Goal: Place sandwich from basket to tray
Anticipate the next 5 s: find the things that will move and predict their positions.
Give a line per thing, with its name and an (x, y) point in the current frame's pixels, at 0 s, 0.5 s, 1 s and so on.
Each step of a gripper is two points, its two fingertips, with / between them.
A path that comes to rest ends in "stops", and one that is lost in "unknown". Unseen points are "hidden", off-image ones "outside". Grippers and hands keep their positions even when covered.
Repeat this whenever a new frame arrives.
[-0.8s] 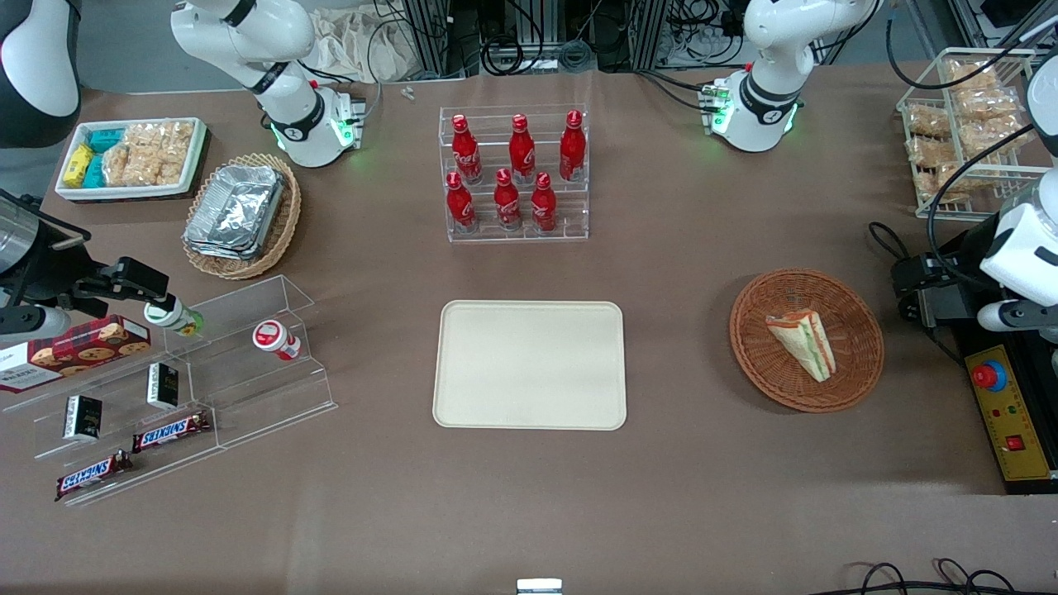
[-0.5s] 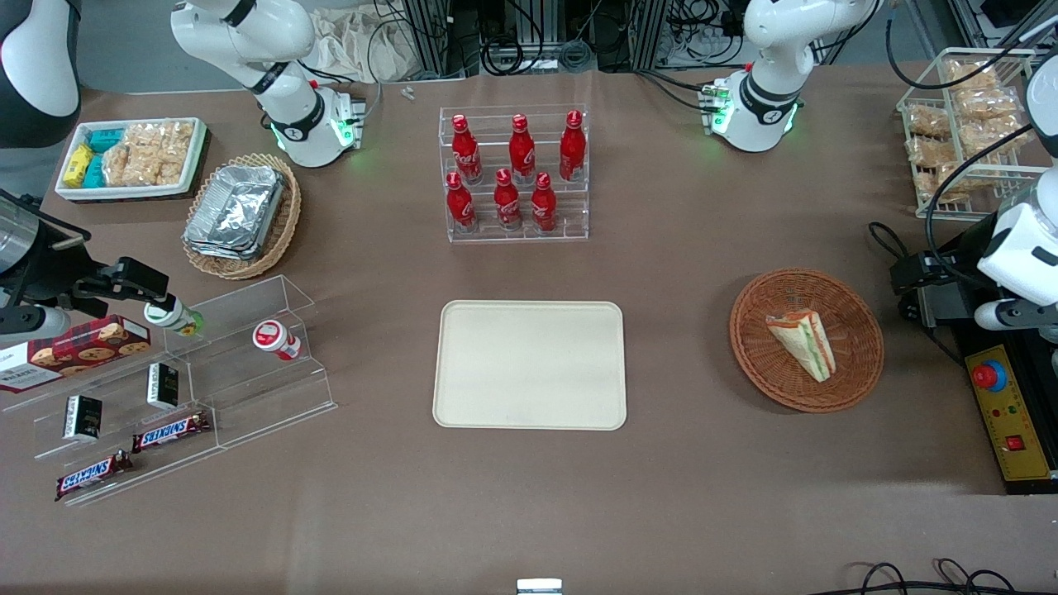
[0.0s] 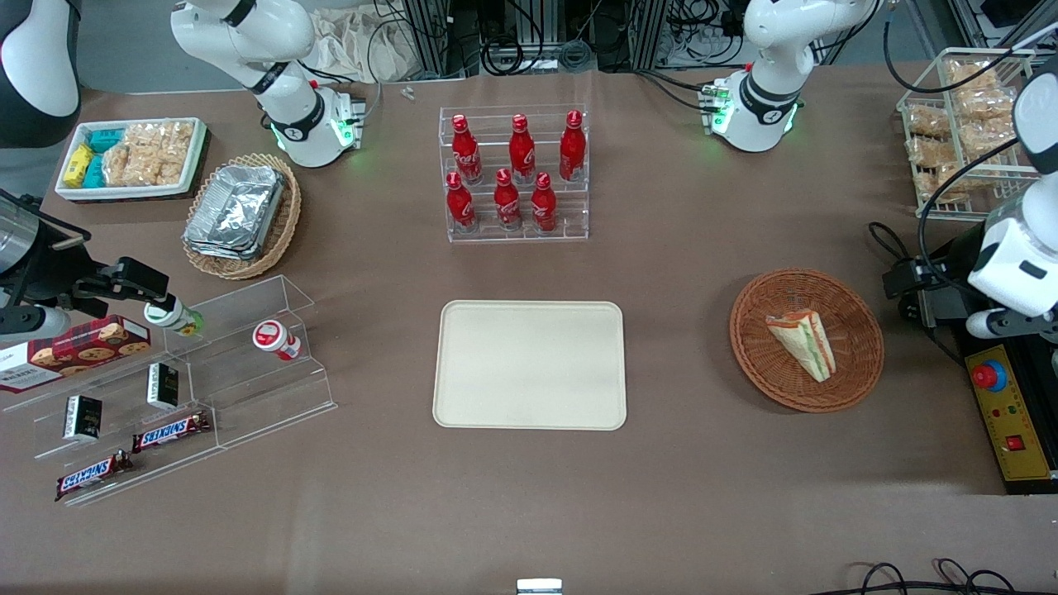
wrapped triangular sandwich: (803, 342) (803, 342) (803, 342) (803, 342) (803, 342) (800, 341) (784, 338) (767, 334) (759, 332) hidden hidden
gripper: (888, 297)/(951, 288) (834, 340)/(881, 322) (815, 344)/(854, 325) (805, 348)/(841, 326) (797, 350)/(828, 324) (793, 347)/(815, 326) (801, 350)/(811, 340) (810, 331)/(817, 325) (678, 314)/(687, 313) (609, 352)/(616, 352) (592, 362)/(598, 362)

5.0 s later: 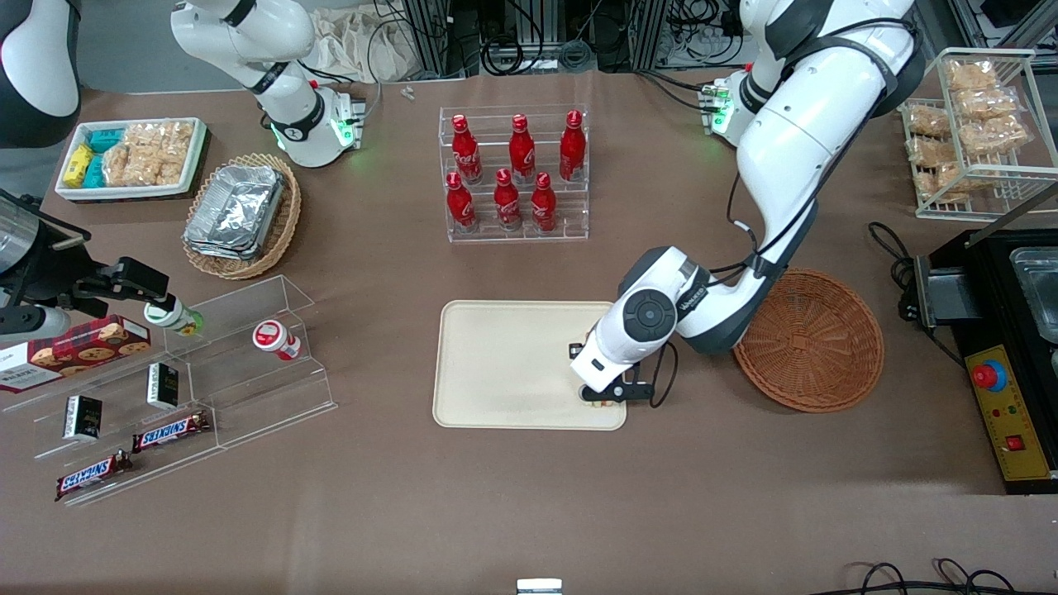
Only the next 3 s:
gripper: (592, 362)/(598, 362) (587, 377)/(623, 376) (668, 395)/(723, 386) (789, 345)/(847, 321) (852, 318)/(908, 292) (838, 301)/(898, 282) (861, 287)/(922, 275)

